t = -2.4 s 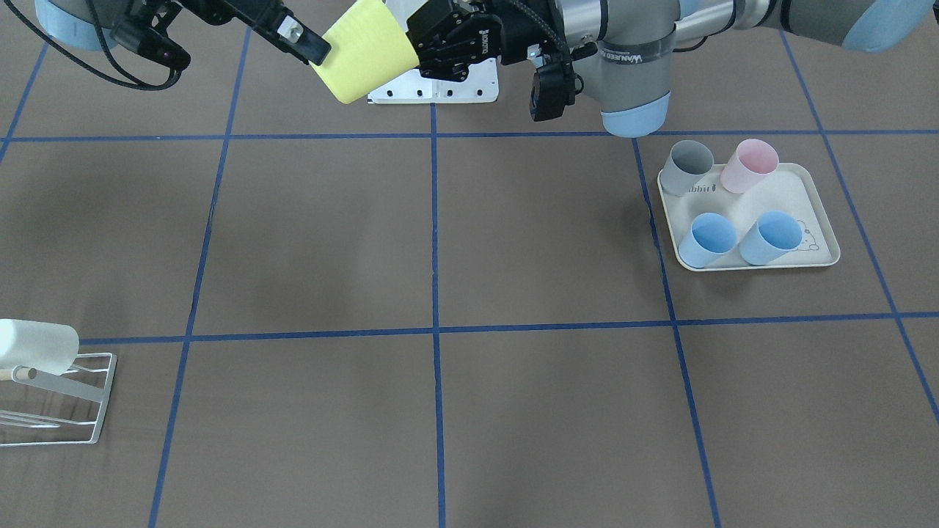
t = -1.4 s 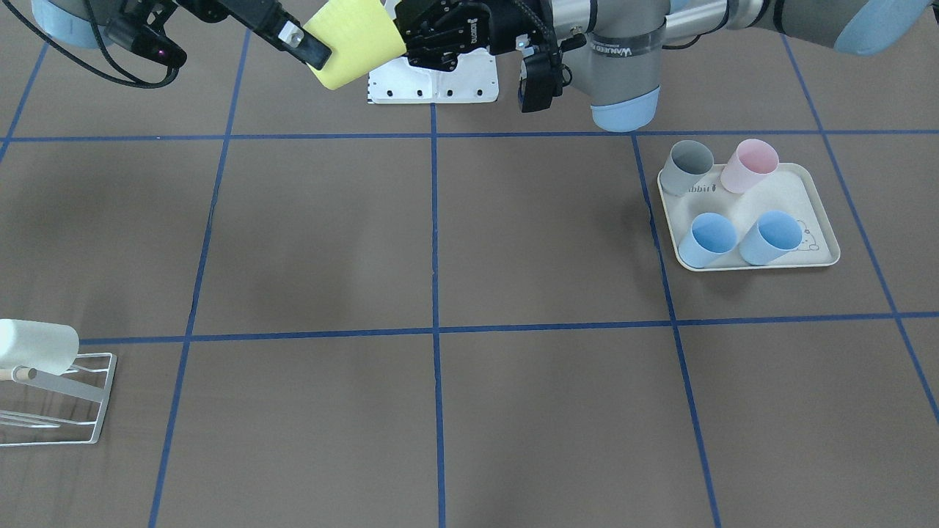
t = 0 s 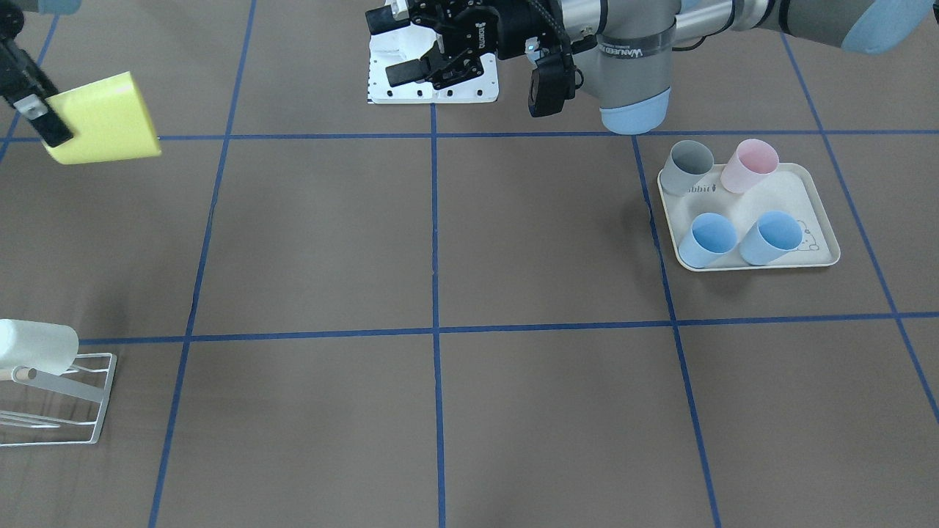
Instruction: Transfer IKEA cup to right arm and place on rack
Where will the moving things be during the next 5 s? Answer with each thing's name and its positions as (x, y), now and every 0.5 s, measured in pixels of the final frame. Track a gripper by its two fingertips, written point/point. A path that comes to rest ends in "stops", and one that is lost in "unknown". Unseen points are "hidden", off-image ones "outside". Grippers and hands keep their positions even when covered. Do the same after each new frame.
yellow cup: (104, 119) hidden hidden hidden hidden hidden hidden (2, 370) stops
robot's left gripper: (384, 78)/(366, 26) (385, 85)/(368, 35) (391, 101)/(375, 55) (394, 103)/(378, 59) (393, 103)/(377, 59) (393, 104)/(377, 60) (392, 103)/(376, 60) (392, 103)/(375, 60) (393, 105)/(377, 61) (469, 154)/(451, 112) (622, 216)/(580, 185)
robot's right gripper: (69, 141)/(92, 155) outside outside outside outside outside outside outside outside outside outside

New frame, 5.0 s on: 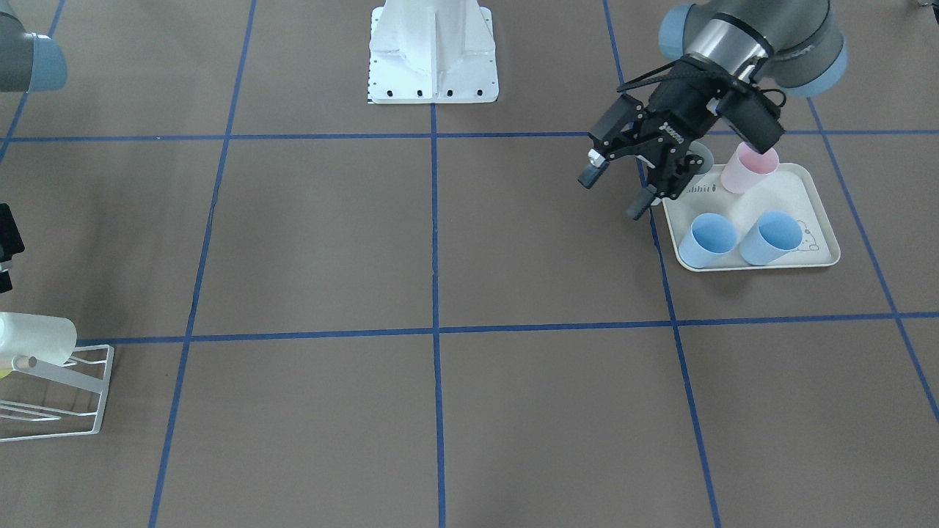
pink cup: (750, 166) (750, 166) (750, 166) (750, 166) (750, 166) (750, 166) (750, 166) (762, 163) (791, 157) (728, 143) (625, 126)
robot's left gripper: (627, 216)/(584, 186) (791, 192)/(727, 178) (839, 143)/(777, 132) (836, 145)/(781, 135) (834, 169)/(782, 161) (810, 172)/(760, 163) (794, 170)/(752, 162) (764, 167)/(754, 165) (799, 162)/(797, 162) (830, 132)/(828, 131) (704, 122)/(703, 122)
robot's right gripper: outside (4, 253)/outside (43, 225)/outside (51, 207)/outside (54, 209)/outside (55, 211)/outside (56, 211)/outside (58, 212)/(0, 227) (59, 212)/(1, 227) (64, 211)/(5, 228) (87, 197)/(40, 215)

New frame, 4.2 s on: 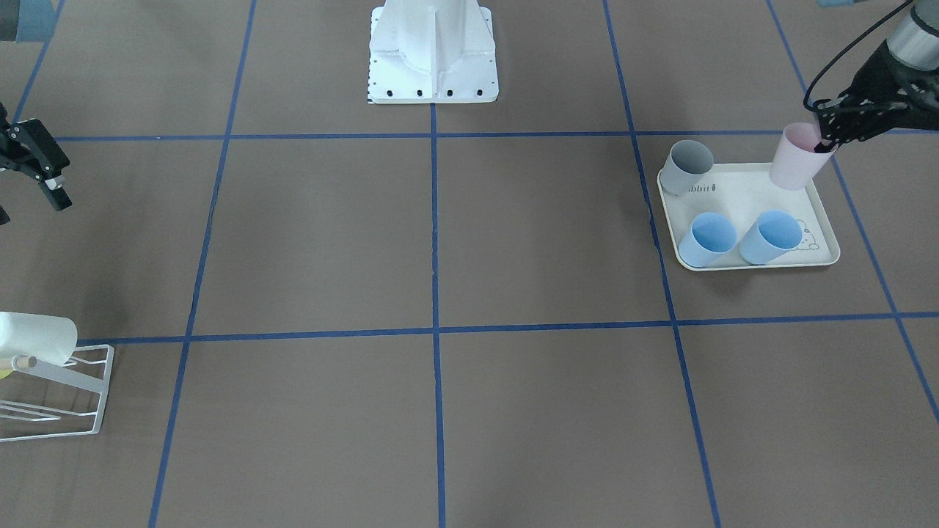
pink cup: (800, 155) (696, 138) (593, 120) (516, 101) (440, 82) (373, 64) (373, 45) (373, 28) (372, 19) (370, 12) (361, 11)
robot's left gripper: (821, 154)/(819, 154) (819, 128)/(817, 128) (616, 121)/(615, 121) (417, 113)/(416, 112) (386, 98)/(385, 97) (382, 76)/(381, 75) (380, 55)/(379, 54) (379, 32)/(379, 31) (380, 18)/(380, 17) (372, 9)/(372, 8) (362, 10)/(362, 9)
robot's right gripper: (60, 212)/(2, 227) (65, 209)/(8, 226) (103, 186)/(65, 205) (164, 128)/(155, 152) (194, 80)/(202, 107) (240, 60)/(255, 86) (280, 41)/(292, 68) (304, 14)/(316, 43) (309, 11)/(324, 39) (314, 7)/(327, 36) (321, 0)/(333, 30)

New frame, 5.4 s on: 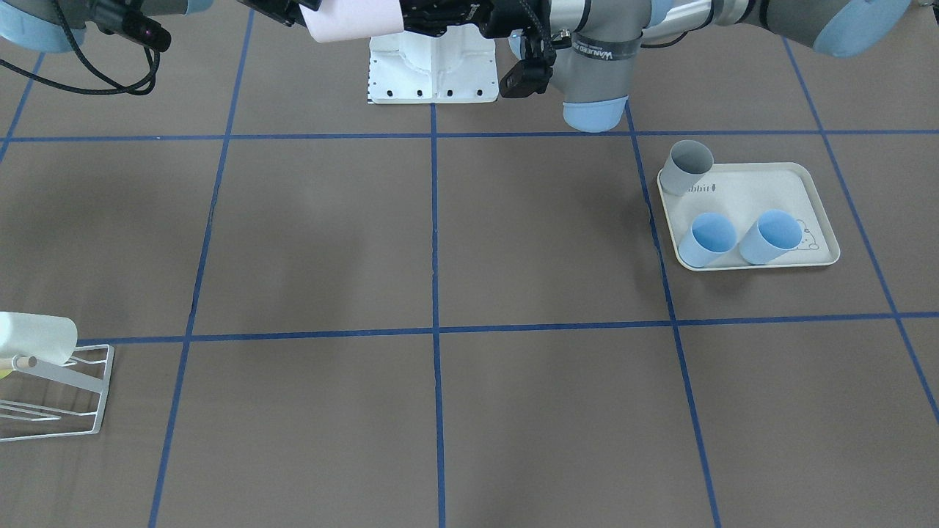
pink cup: (352, 10) (362, 13) (368, 13) (364, 7) (356, 4) (342, 3) (296, 19) (222, 69) (111, 170) hidden hidden
robot's left gripper: (356, 8)/(356, 7) (356, 8)/(356, 7) (359, 15)/outside (361, 16)/outside (363, 19)/outside (369, 25)/outside (381, 37)/(384, 11) (396, 62)/(396, 32) (411, 105)/(409, 76) (416, 131)/(411, 105) (417, 138)/(411, 114)
robot's right gripper: outside/(334, 28) (330, 3)/(339, 25) (331, 2)/(340, 22) outside/(338, 16) outside/(331, 7) outside/(313, 8) outside/(276, 20) (193, 69)/(206, 91) (70, 160)/(75, 176) outside outside

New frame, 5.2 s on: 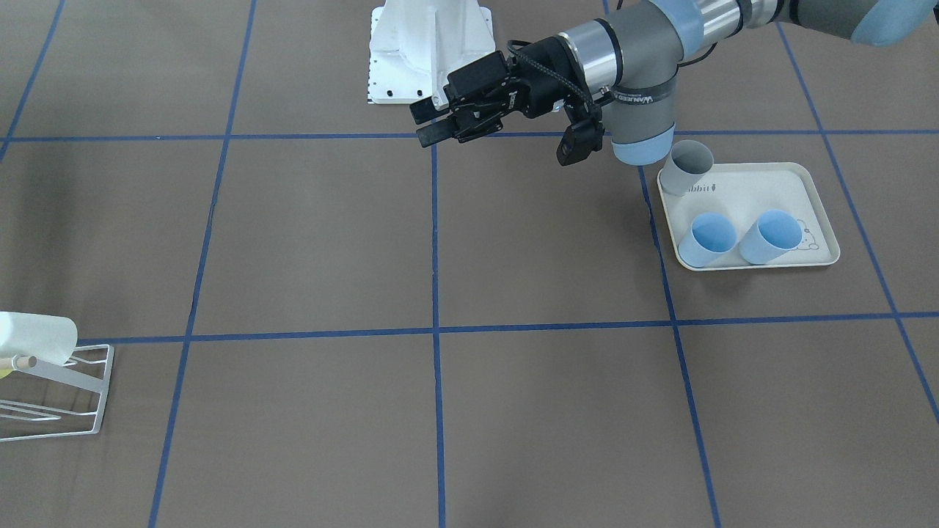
robot's left gripper: (417, 140)/(411, 117) (416, 143)/(410, 120) (414, 144)/(408, 122) (414, 144)/(407, 122) (415, 146)/(408, 124) (414, 146)/(408, 124) (414, 146)/(408, 124) (414, 146)/(408, 123) (414, 146)/(408, 123) (421, 151)/(414, 126) (490, 180)/(474, 154)

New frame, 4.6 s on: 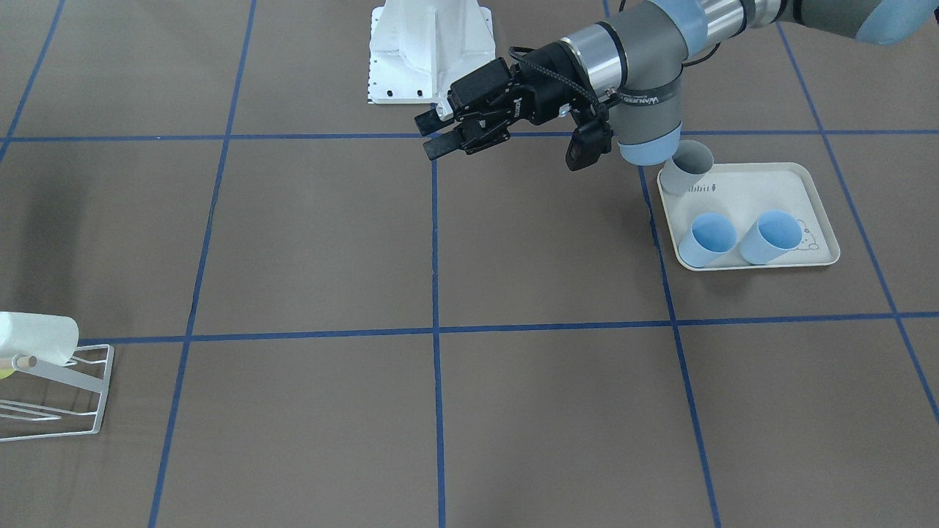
light blue cup: (770, 238) (770, 238) (770, 238) (770, 238) (770, 238) (770, 238) (770, 238) (770, 238) (770, 238) (779, 231) (748, 210)
robot's left gripper: (426, 155)/(418, 130) (514, 178)/(494, 151) (680, 175)/(635, 156) (842, 224)/(783, 209) (870, 244)/(816, 229) (851, 236)/(801, 225) (819, 231)/(772, 221) (817, 231)/(771, 223) (816, 233)/(775, 226) (795, 231)/(792, 230) (838, 216)/(837, 216)

